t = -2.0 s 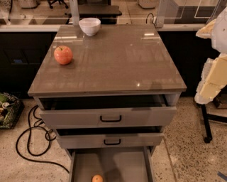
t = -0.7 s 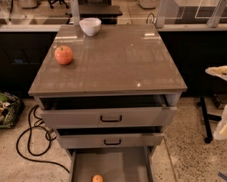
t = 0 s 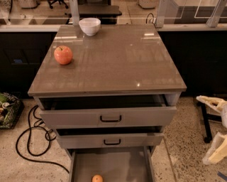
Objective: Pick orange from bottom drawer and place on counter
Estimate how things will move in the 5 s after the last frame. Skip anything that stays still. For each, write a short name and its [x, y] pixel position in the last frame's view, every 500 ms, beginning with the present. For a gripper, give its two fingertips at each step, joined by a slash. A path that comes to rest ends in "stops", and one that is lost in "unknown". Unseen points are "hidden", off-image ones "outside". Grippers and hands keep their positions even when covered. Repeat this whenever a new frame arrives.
white robot gripper with yellow fingers: [197, 98]/[205, 162] [183, 107]/[190, 168] [178, 109]/[185, 170] [164, 126]/[167, 179] [155, 140]/[153, 181] [149, 146]/[146, 181] [147, 148]/[142, 181] [142, 144]/[137, 181] [135, 144]/[133, 181] [130, 147]/[130, 181] [126, 149]/[128, 181]

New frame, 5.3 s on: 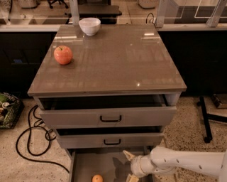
white robot gripper with yellow fingers: [123, 151]/[126, 181] [121, 154]/[123, 181] [118, 157]/[120, 181] [115, 158]/[115, 181] [106, 161]/[106, 181] [104, 161]/[105, 181] [102, 159]/[102, 181] [100, 160]/[100, 181] [98, 161]/[99, 181] [95, 168]/[97, 181] [94, 172]/[96, 181]

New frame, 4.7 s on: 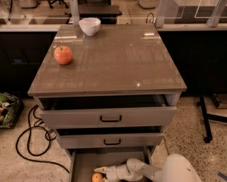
orange: [97, 178] [97, 178] [96, 179] [97, 180] [100, 181] [103, 181] [106, 181] hidden hidden hidden [123, 175]
white robot gripper with yellow fingers: [94, 171]/[96, 181] [94, 172]/[96, 181] [93, 173]/[95, 181] [94, 174]/[96, 181] [97, 175]/[98, 181] [100, 175]/[100, 181] [103, 176]/[103, 181] [109, 180]/[106, 181] [114, 177]/[109, 181] [118, 172]/[112, 181] [123, 166]/[116, 181]

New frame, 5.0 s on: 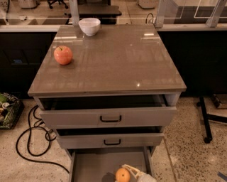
orange: [123, 175] [132, 167] [138, 162] [142, 158] [150, 152] [161, 145] [173, 138] [183, 130] [189, 122] [192, 111] [188, 95]
white robot gripper with yellow fingers: [123, 166]/[116, 181] [133, 158]/[125, 172] [139, 153]/[130, 166] [144, 149]/[134, 162] [153, 143]/[142, 156] [165, 137]/[152, 147] [178, 129]/[163, 139] [189, 122]/[172, 131] [195, 112]/[177, 122] [198, 101]/[179, 111] [194, 85]/[175, 97]

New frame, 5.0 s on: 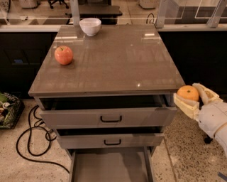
orange: [188, 95] [183, 84] [182, 75] [181, 62] [178, 49] [153, 47] [145, 46] [138, 40] [131, 35] [125, 36] [121, 38]
white robot gripper with yellow fingers: [194, 85]/[175, 97] [188, 73]/[169, 87] [187, 65]/[169, 78] [184, 51]/[168, 65] [180, 39]/[166, 51] [154, 37]/[143, 49] [146, 37]/[135, 48] [139, 31]/[129, 42] [131, 27]/[122, 36] [126, 28]/[117, 37] [121, 31]/[113, 39]

